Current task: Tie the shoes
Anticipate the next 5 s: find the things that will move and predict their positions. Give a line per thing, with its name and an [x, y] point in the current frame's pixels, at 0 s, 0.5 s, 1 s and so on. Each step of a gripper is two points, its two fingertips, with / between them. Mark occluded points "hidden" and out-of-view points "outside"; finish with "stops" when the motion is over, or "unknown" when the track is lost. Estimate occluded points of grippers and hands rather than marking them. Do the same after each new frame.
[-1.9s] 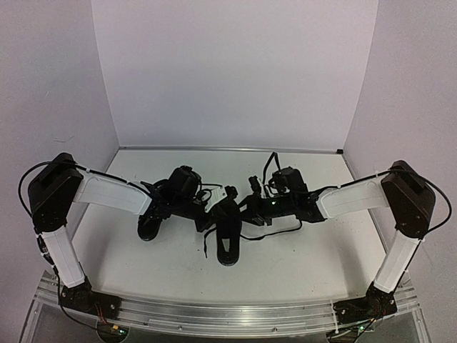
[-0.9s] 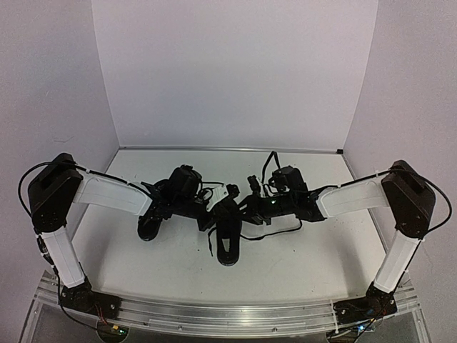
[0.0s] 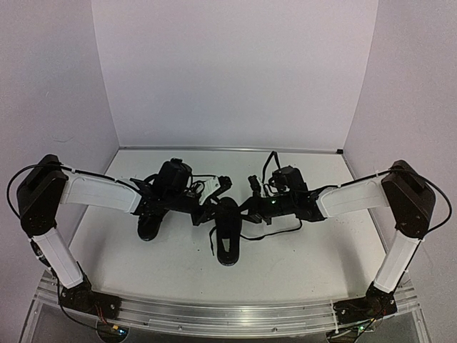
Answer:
black shoelace: [245, 230] [245, 230] [245, 230] [245, 230] [245, 230] [244, 231] [244, 231] [241, 223] [229, 210] [214, 220] [213, 226]
left gripper: [219, 209]/[221, 214] [222, 213]/[223, 218] [227, 216]/[227, 219] [228, 217]/[228, 219] [228, 217]/[228, 219] [228, 218]/[228, 220] [227, 220]/[227, 222] [227, 221]/[227, 223] stops
right gripper: [233, 212]/[233, 214] [233, 212]/[233, 214] [233, 212]/[233, 214] [236, 205]/[237, 208] [277, 219]/[278, 223] [289, 224]/[291, 228] [286, 223]/[289, 227] [273, 200]/[276, 204] [229, 164]/[231, 168] [196, 184]/[201, 190] [228, 199]/[233, 206]

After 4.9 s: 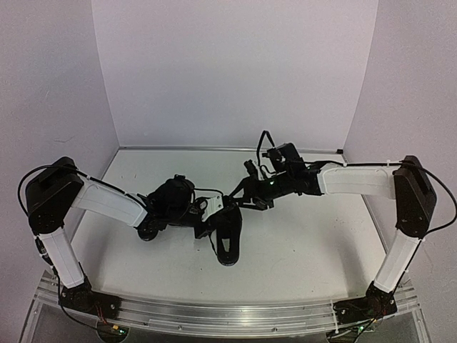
black shoelace: [213, 226] [213, 226] [212, 226] [212, 227] [212, 227] [213, 228] [214, 231] [216, 234] [223, 238] [229, 242] [233, 244]
left gripper: [224, 223]/[224, 225] [225, 224]/[225, 226] [225, 223]/[225, 225] [210, 224]/[209, 226] [190, 225]/[187, 228] [190, 230]/[187, 233] [198, 237]/[196, 239] [208, 244]/[206, 246] [227, 249]/[225, 252] [247, 255]/[245, 257] [237, 231]/[236, 234]
right gripper: [228, 197]/[233, 204] [230, 210]/[232, 217] [230, 216]/[231, 220] [230, 217]/[231, 219] [231, 217]/[231, 219] [231, 216]/[232, 219] [231, 216]/[232, 219] [231, 216]/[232, 218] stops

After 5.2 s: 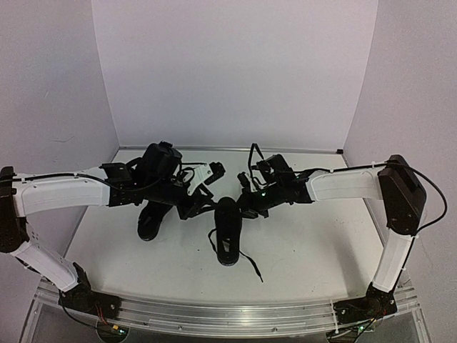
black shoelace: [233, 244] [233, 244] [233, 244] [233, 244] [233, 244] [233, 244] [233, 244] [233, 244] [235, 242] [240, 237] [243, 233]
left gripper: [216, 204]/[216, 207] [218, 211]/[219, 216] [223, 222]/[223, 227] [221, 212]/[223, 218] [223, 215]/[224, 219] stops
right gripper: [231, 212]/[231, 215] [231, 212]/[231, 215] [231, 212]/[231, 215] [230, 213]/[231, 216] [230, 213]/[231, 216] [231, 213]/[231, 216] [236, 215]/[237, 218] [243, 232]/[245, 235] [251, 244]/[253, 247] [262, 238]/[263, 242] [268, 227]/[269, 230]

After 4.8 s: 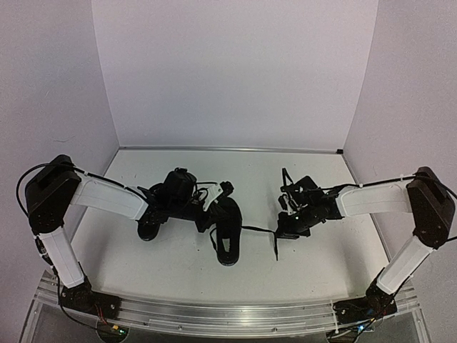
left gripper: [224, 215]/[224, 217] [223, 218]/[224, 221] [224, 217]/[224, 220] [224, 217]/[224, 220] [224, 217]/[224, 220] [221, 217]/[221, 220] [217, 217]/[217, 219] [212, 208]/[212, 211] [207, 205]/[208, 208] [212, 217]/[214, 226] [218, 219]/[219, 227]
right gripper: [275, 232]/[276, 236] [258, 220]/[259, 222] [240, 211]/[242, 218] [234, 212]/[236, 219] [232, 218]/[234, 222] [233, 221]/[234, 224] stops

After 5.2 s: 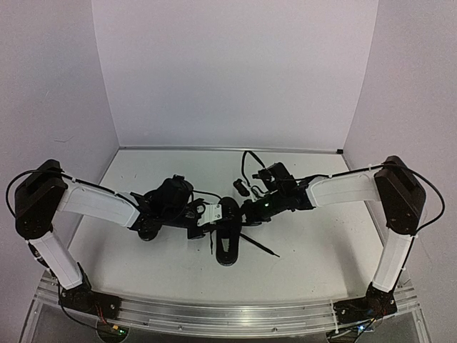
left gripper: [220, 219]/[221, 227] [223, 220]/[224, 226] [226, 221]/[226, 226] [225, 222]/[225, 226] [225, 222]/[225, 225] [228, 222]/[228, 224] stops

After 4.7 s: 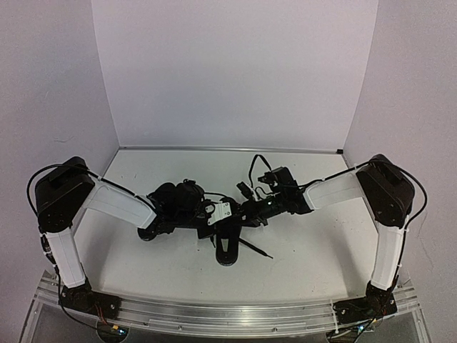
left gripper: [229, 222]/[229, 224] [229, 222]/[229, 224] [229, 222]/[229, 224] [225, 223]/[225, 225] [222, 225]/[222, 228] [218, 224]/[219, 230] [214, 222]/[214, 232] [222, 217]/[223, 223] [221, 219]/[221, 222] [216, 221]/[216, 223] [213, 216]/[214, 222]
right gripper: [232, 216]/[233, 224] [232, 217]/[234, 223] [234, 219]/[234, 223] [235, 220]/[235, 223] [235, 221]/[235, 224] [236, 220]/[236, 223] [236, 219]/[236, 222] [236, 219]/[236, 222] [238, 221]/[238, 223] [240, 226]/[240, 228] [248, 231]/[249, 234]

